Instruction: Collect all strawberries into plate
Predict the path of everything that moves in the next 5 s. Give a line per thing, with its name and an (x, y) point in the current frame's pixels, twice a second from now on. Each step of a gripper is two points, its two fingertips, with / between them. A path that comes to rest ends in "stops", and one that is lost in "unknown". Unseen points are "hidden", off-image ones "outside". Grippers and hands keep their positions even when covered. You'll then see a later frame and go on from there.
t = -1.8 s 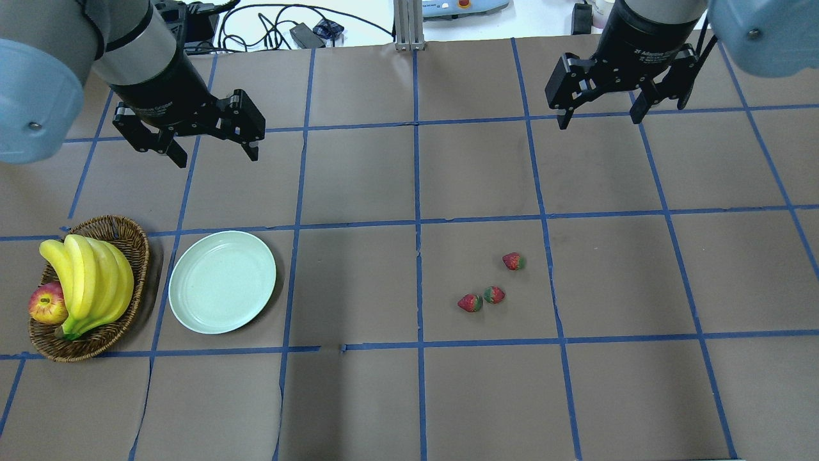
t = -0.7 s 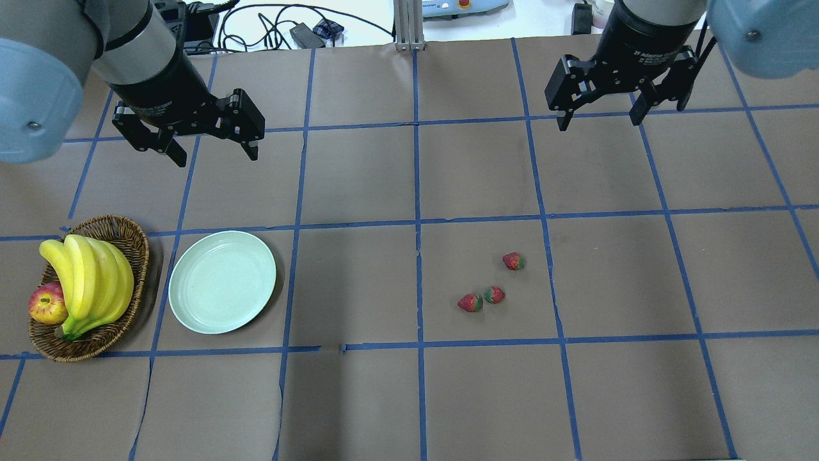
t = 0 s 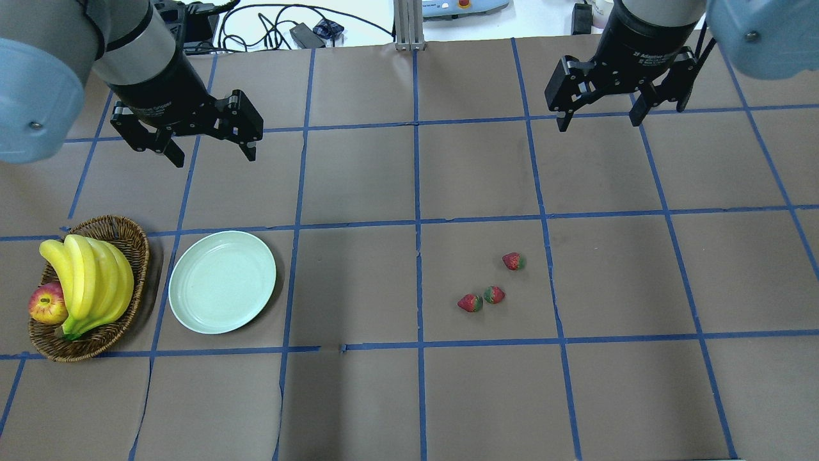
robot's right gripper: (563, 126)/(630, 121) (563, 127)/(630, 122) (563, 128)/(630, 123) (562, 130)/(628, 125) (554, 148)/(617, 143) (531, 199)/(587, 192) (500, 233)/(550, 226) (495, 252)/(542, 245) (497, 272)/(540, 265) (499, 270)/(537, 264) (496, 265)/(535, 259)

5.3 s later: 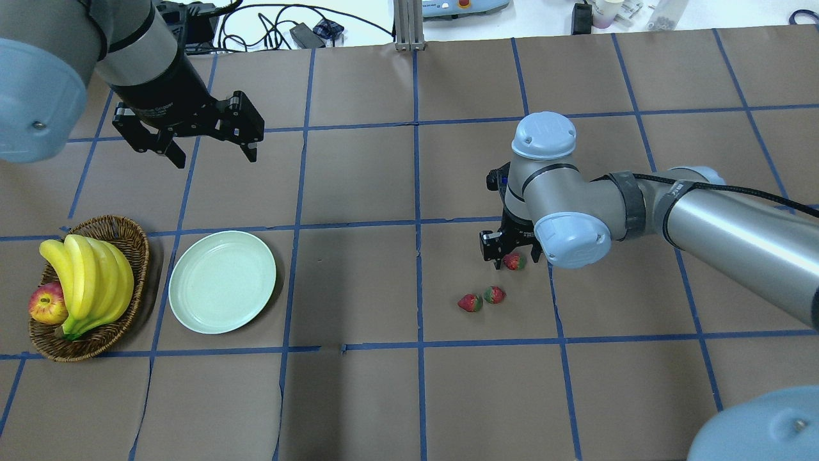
red strawberry: (513, 261) (514, 254) (514, 246) (462, 226) (390, 234) (368, 265) (365, 274) stops
robot's right gripper: (499, 265)/(536, 258) (509, 268)/(525, 265) (506, 250)/(523, 248) (457, 230)/(474, 229) (365, 235)/(382, 236) (361, 270)/(379, 270) (348, 267)/(391, 268) (395, 261)/(444, 258) (463, 268)/(513, 266) (486, 256)/(534, 269) (489, 259)/(527, 287)

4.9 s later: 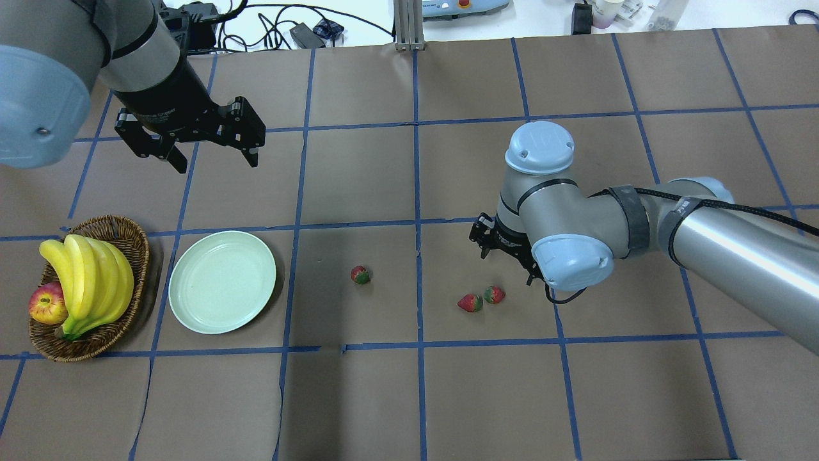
red strawberry: (494, 295) (494, 295) (494, 294) (491, 283) (489, 273) (458, 261) (410, 272) (399, 294) (385, 309) stops
robot's right gripper: (489, 256)/(530, 281) (487, 271)/(521, 303) (483, 275)/(515, 308) (484, 282)/(507, 305) (487, 277)/(499, 289) (460, 245)/(474, 255) (400, 270)/(417, 276) (390, 292)/(407, 296) (379, 285)/(416, 292) (402, 281)/(451, 290) (440, 298)/(488, 305)

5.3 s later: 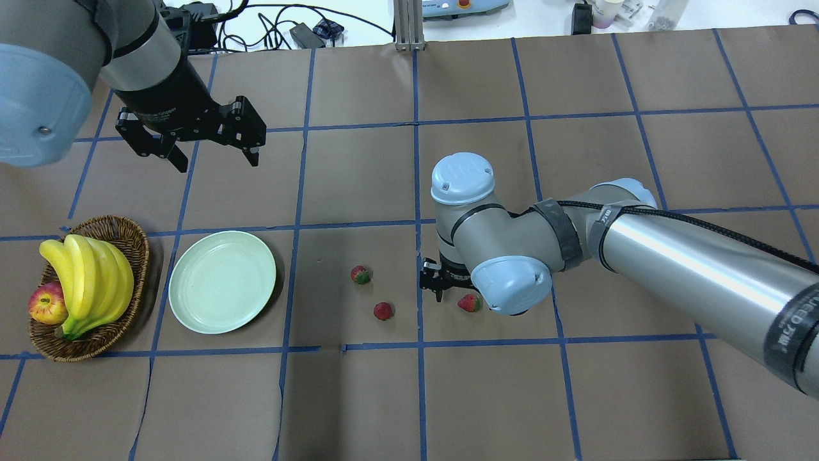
red strawberry: (471, 302) (471, 302) hidden hidden (438, 266) hidden (438, 269) (438, 269) (438, 269) (438, 269) (435, 262)
robot's right gripper: (444, 298)/(491, 306) (450, 306)/(490, 312) (459, 311)/(482, 314) (469, 310)/(470, 310) (465, 299)/(467, 299) (445, 275)/(462, 277) (424, 272)/(470, 264) (423, 271)/(465, 261) (420, 271)/(460, 263) (423, 270)/(452, 265) (429, 269)/(445, 267)

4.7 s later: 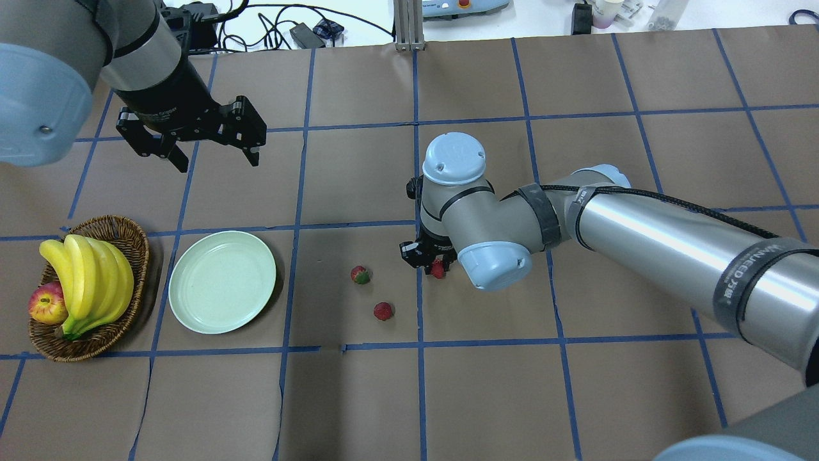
red strawberry: (438, 269) (433, 256) (408, 232) (388, 244) (385, 267) (381, 275) stops
robot's left gripper: (188, 167)/(254, 160) (188, 167)/(254, 160) (187, 166)/(253, 160) (187, 166)/(253, 160) (187, 166)/(253, 160) (187, 165)/(253, 159) (187, 166)/(253, 159) (188, 167)/(253, 161) (205, 185)/(269, 180) (255, 193)/(314, 187) (302, 212)/(354, 203)
robot's right gripper: (428, 270)/(447, 267) (426, 261)/(442, 259) (395, 222)/(411, 226) (383, 246)/(399, 249) (378, 264)/(394, 268) (373, 244)/(418, 255) (455, 189)/(510, 201) (557, 161)/(624, 163) (580, 182)/(646, 185) (565, 177)/(634, 182) (561, 155)/(629, 155)

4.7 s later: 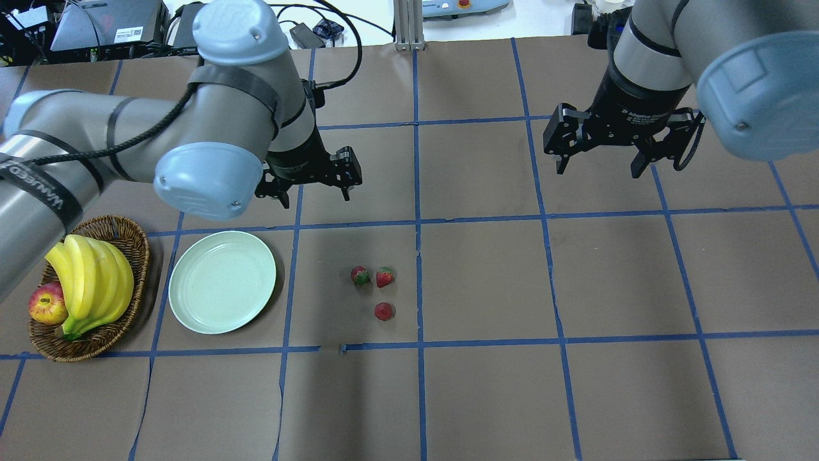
red strawberry: (361, 274) (361, 274) (361, 274) (361, 274) (361, 274) (361, 273) (354, 270) (339, 264) (292, 269) (239, 280) (229, 298)
robot's left gripper: (287, 203)/(342, 195) (310, 218)/(358, 207) (325, 250)/(364, 225) (342, 271)/(370, 235) (345, 284)/(370, 250) (346, 288)/(368, 257) (354, 281)/(363, 267) (342, 271)/(351, 259) (282, 268)/(293, 257) (230, 286)/(244, 275) (214, 296)/(235, 281)
robot's right gripper: (562, 168)/(631, 172) (559, 152)/(627, 150) stops

